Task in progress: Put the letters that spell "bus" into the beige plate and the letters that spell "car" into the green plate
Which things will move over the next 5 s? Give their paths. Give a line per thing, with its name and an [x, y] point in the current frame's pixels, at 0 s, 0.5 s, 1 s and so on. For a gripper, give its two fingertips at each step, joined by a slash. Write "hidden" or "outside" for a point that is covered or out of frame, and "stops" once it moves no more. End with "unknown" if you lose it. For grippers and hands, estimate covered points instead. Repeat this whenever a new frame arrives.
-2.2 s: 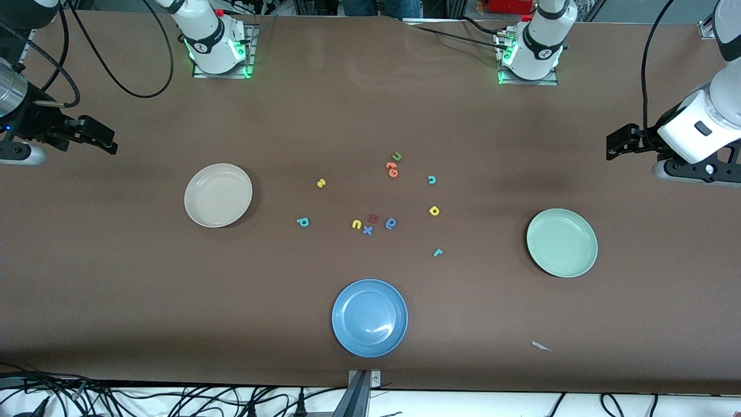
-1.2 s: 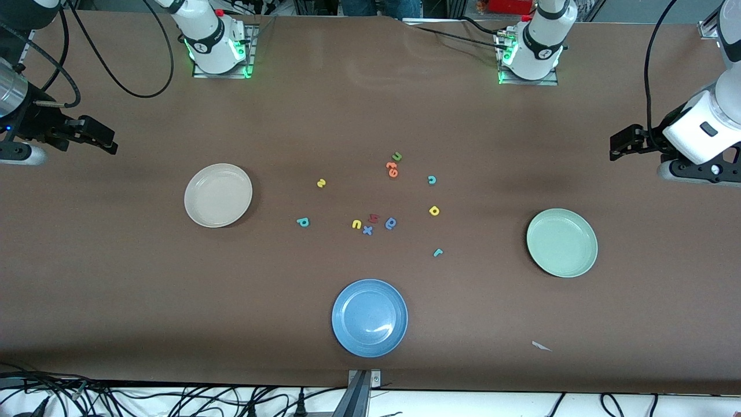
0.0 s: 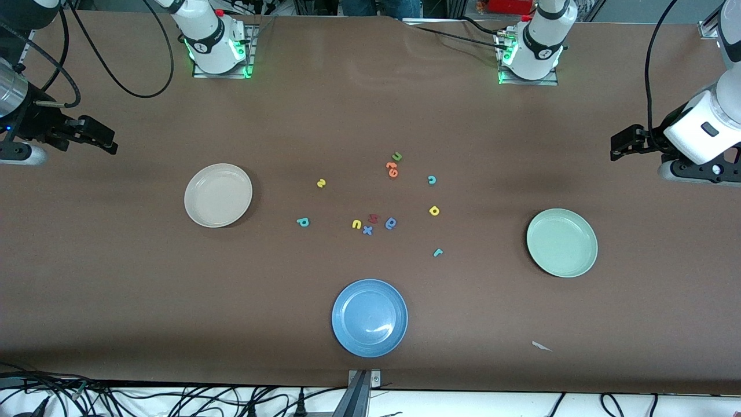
robot's left gripper: [613, 156]/[660, 160] [613, 156]/[661, 160] [614, 156]/[662, 160] [616, 156]/[663, 160] [616, 156]/[663, 160] [616, 156]/[663, 160] [616, 156]/[663, 160] [616, 156]/[663, 160] [616, 156]/[664, 160] [609, 164]/[655, 167] [565, 194]/[605, 200]
robot's right gripper: [69, 147]/[114, 150] [69, 147]/[114, 150] [69, 147]/[114, 150] [69, 147]/[114, 151] [70, 147]/[114, 150] [70, 146]/[114, 150] [71, 147]/[115, 150] [79, 147]/[122, 150] [140, 163]/[181, 165] [220, 184]/[254, 192] [269, 198]/[289, 207]

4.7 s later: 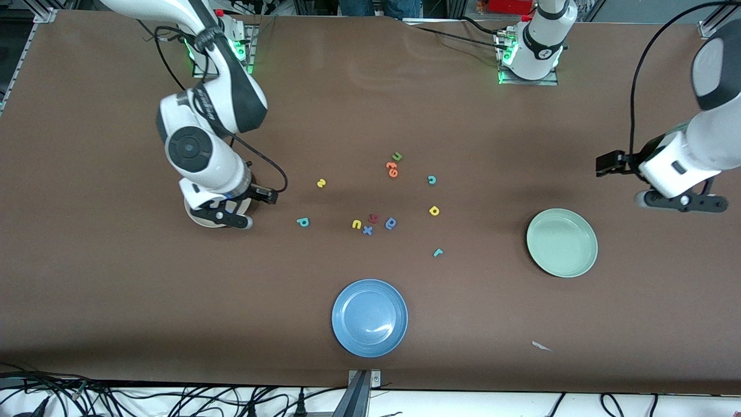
teal letter b: [303, 221] [303, 221] [303, 221] [303, 221] hidden hidden hidden hidden hidden [232, 195] [232, 195]
robot's left gripper: [599, 172]/[643, 175] [544, 206]/[582, 212] [472, 222]/[506, 223] [435, 206]/[466, 206] [421, 187]/[450, 186] [420, 180]/[444, 180] [423, 179]/[440, 179] [422, 177]/[436, 177] [425, 177]/[434, 177] [427, 177]/[434, 177] [435, 180]/[442, 180]
robot's right gripper: [240, 193]/[267, 200] [280, 204]/[299, 215] [295, 208]/[309, 221] [295, 216]/[307, 229] [300, 224]/[305, 229] [283, 230]/[288, 235] [234, 212]/[241, 216] [220, 196]/[234, 202] [265, 179]/[284, 194] [307, 179]/[322, 192] [319, 181]/[329, 190]

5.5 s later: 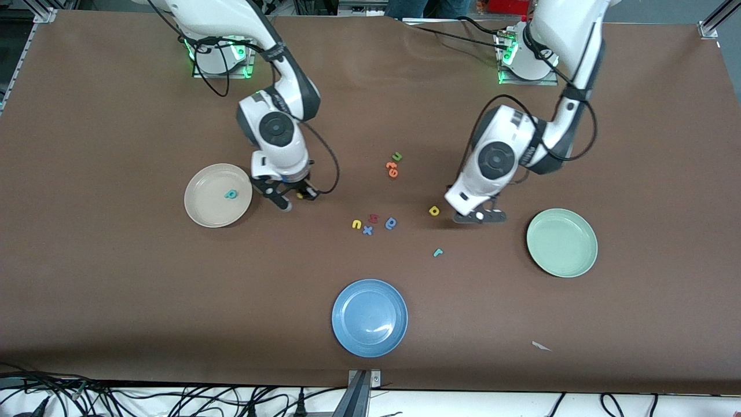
yellow letter s: [300, 195] hidden hidden hidden hidden [204, 198] [204, 198] [204, 198] [204, 198] [204, 198] hidden
robot's left gripper: [464, 197]/[472, 197] [534, 221]/[543, 223] [548, 238]/[566, 243] [497, 237]/[528, 240] [439, 226]/[468, 222] [423, 215]/[449, 210] [427, 212]/[445, 209] [429, 212]/[441, 209] [430, 211]/[440, 209] [436, 213]/[445, 212] [486, 228]/[496, 228]
robot's right gripper: [300, 192]/[305, 196] [222, 193]/[229, 196] [197, 188]/[215, 197] [246, 190]/[263, 216] [315, 204]/[318, 233] [348, 210]/[346, 235] [355, 211]/[353, 234] [360, 216]/[359, 230] [358, 220]/[358, 227] [316, 210]/[319, 218] [238, 195]/[243, 202]

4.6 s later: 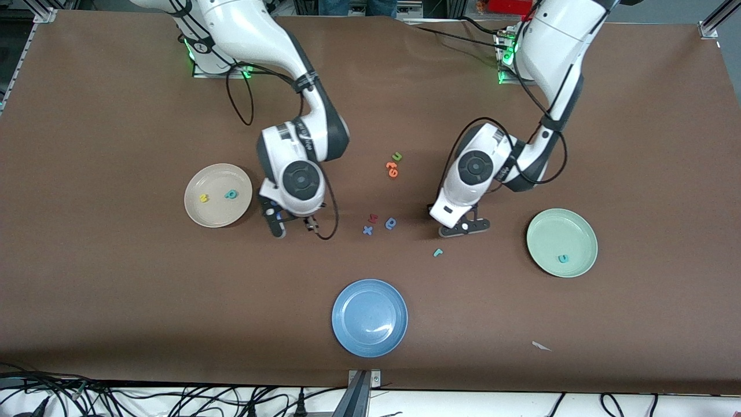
robot's left gripper: [441, 215]/[451, 213] [497, 230]/[507, 230] [554, 238]/[565, 239] [544, 243]/[569, 246] [472, 241]/[503, 240] [438, 247]/[467, 240] [426, 255]/[453, 247] [425, 254]/[448, 247] [429, 253]/[446, 248] stops
robot's right gripper: [302, 207]/[305, 215] [226, 190]/[232, 196] [210, 178]/[217, 185] [206, 169]/[229, 189] [187, 165]/[222, 178] [124, 186]/[164, 190] [84, 176]/[129, 174] [78, 159]/[123, 159] [80, 157]/[121, 160] stops

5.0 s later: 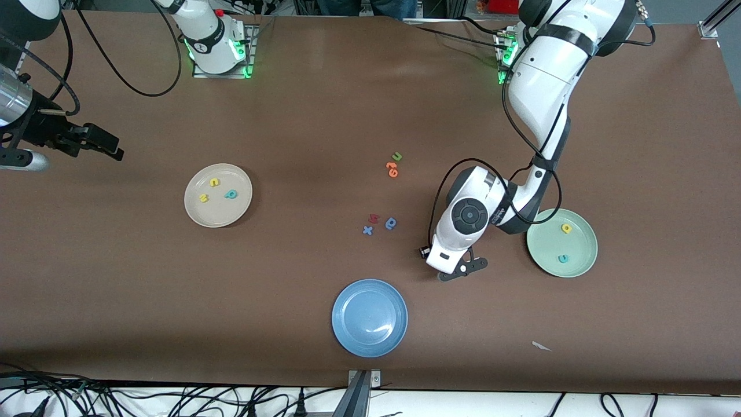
robot's left gripper: [432, 254]/[444, 250] [433, 253]/[443, 250] [435, 255]/[444, 251] [470, 258]/[480, 257] [528, 262]/[539, 262] [555, 254]/[567, 256] [553, 250]/[586, 254] [566, 240]/[603, 243] [589, 213]/[629, 213] [618, 170]/[662, 172] [619, 159]/[665, 162]

